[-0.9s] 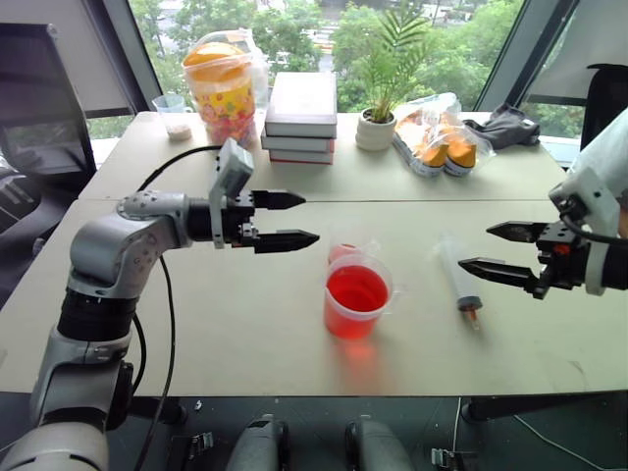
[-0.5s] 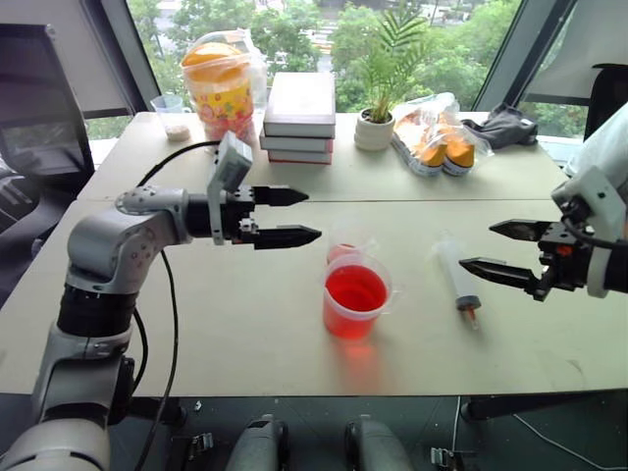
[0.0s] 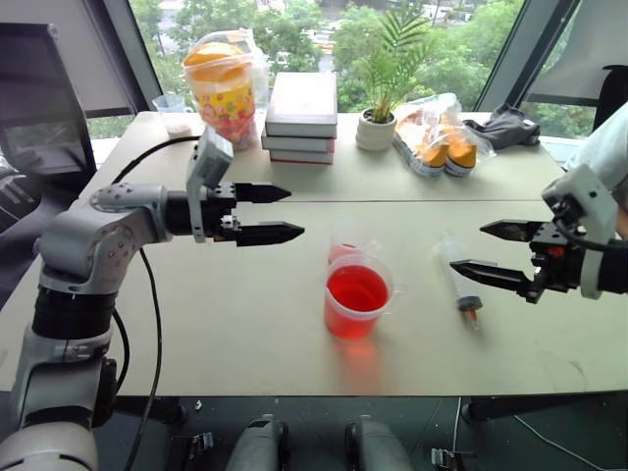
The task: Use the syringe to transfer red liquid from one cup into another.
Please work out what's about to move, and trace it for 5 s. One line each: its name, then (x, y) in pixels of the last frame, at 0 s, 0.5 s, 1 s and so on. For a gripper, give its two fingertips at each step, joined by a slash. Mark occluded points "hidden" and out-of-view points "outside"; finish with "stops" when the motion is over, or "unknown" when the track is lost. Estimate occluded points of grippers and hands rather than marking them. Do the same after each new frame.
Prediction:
large clear plastic syringe: (459, 277) (459, 277) (459, 277) (460, 275) (432, 231) (404, 187) (374, 228) (368, 236) (369, 233) (371, 228) (371, 220)
left gripper: (305, 230)/(292, 193) (319, 233)/(307, 194) (325, 238)/(315, 199) (326, 247)/(315, 205) (329, 238)/(319, 196) (333, 229)/(324, 187) (349, 206)/(339, 164) (369, 196)/(364, 169) (375, 185)/(372, 169) (378, 172)/(376, 166) (379, 160)/(376, 154)
right gripper: (449, 264)/(479, 229) (464, 246)/(498, 224) (441, 268)/(448, 262) (435, 270)/(444, 263) (407, 230)/(430, 222) (380, 190)/(416, 181) (352, 233)/(382, 217) (345, 243)/(374, 225) (346, 239)/(376, 222) (348, 234)/(379, 217) (349, 231)/(380, 216)

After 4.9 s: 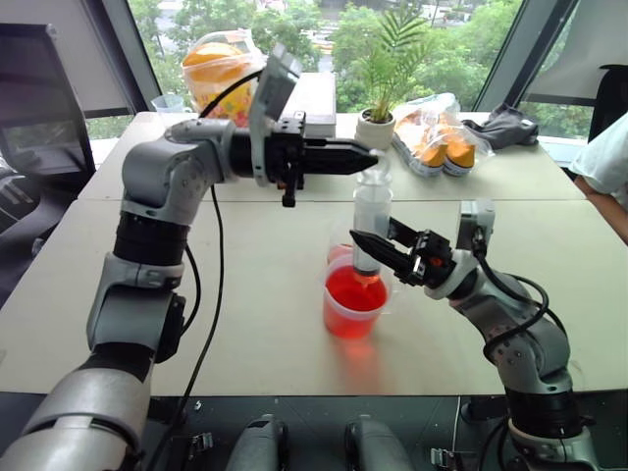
large clear plastic syringe: (371, 221) (371, 219) (363, 221) (358, 183) (350, 164) (353, 171) (354, 178) (354, 184) (354, 184) (356, 174) (396, 110)
left gripper: (379, 161)/(376, 155) (380, 155)/(377, 150) (347, 178)/(339, 140) (333, 174)/(318, 137) (330, 156)/(309, 121) (356, 131)/(346, 115) (371, 123)/(367, 119) (370, 136)/(365, 131) (370, 138)/(366, 134) (319, 179)/(300, 141) (314, 220)/(300, 182)
right gripper: (349, 231)/(380, 216) (348, 234)/(379, 218) (341, 237)/(371, 219) (338, 197)/(366, 182) (332, 175)/(358, 162) (333, 181)/(360, 169) (334, 189)/(361, 175) (334, 192)/(361, 177) (334, 188)/(361, 174) (337, 179)/(364, 164) (372, 111)/(404, 99)

